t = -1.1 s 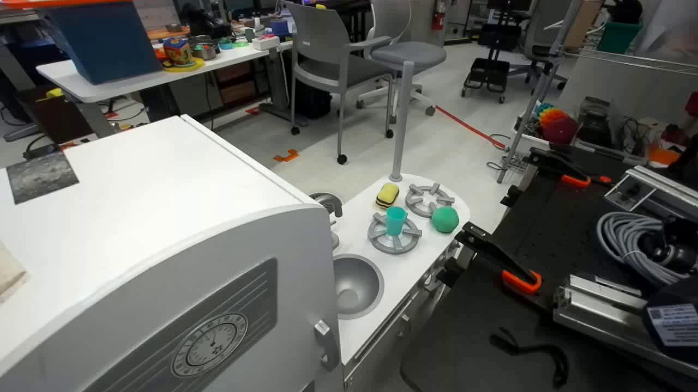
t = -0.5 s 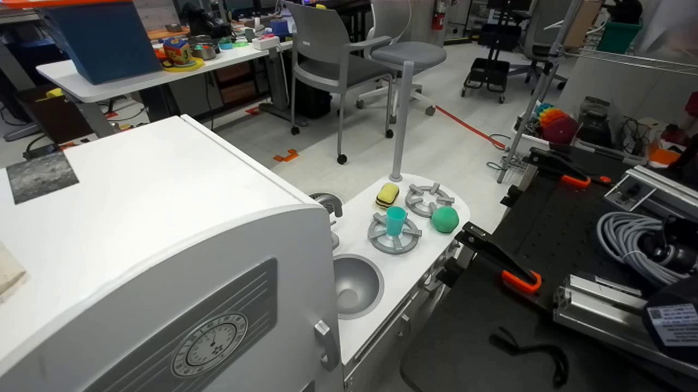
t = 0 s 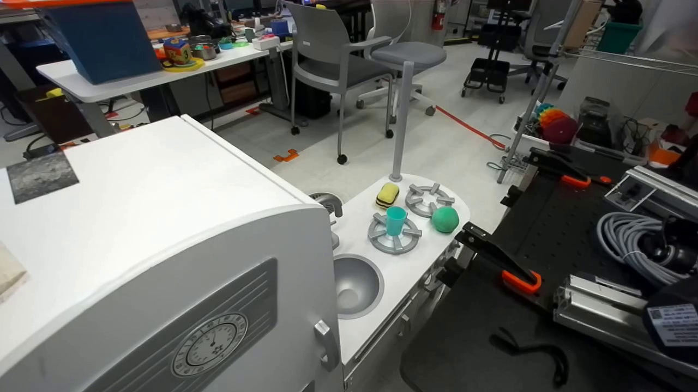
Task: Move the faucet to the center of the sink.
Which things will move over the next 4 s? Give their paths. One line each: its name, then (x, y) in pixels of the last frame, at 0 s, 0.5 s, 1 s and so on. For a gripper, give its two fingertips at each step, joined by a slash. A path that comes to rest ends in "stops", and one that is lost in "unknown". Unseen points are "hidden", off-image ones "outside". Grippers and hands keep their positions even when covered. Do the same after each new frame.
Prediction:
gripper: outside (436, 76)/(407, 96) (392, 146)/(373, 172) (371, 184)/(361, 214) (338, 185)/(333, 216) (331, 199)/(328, 231) (328, 219)/(326, 251) (331, 237)/(327, 272) (336, 237)/(323, 270)

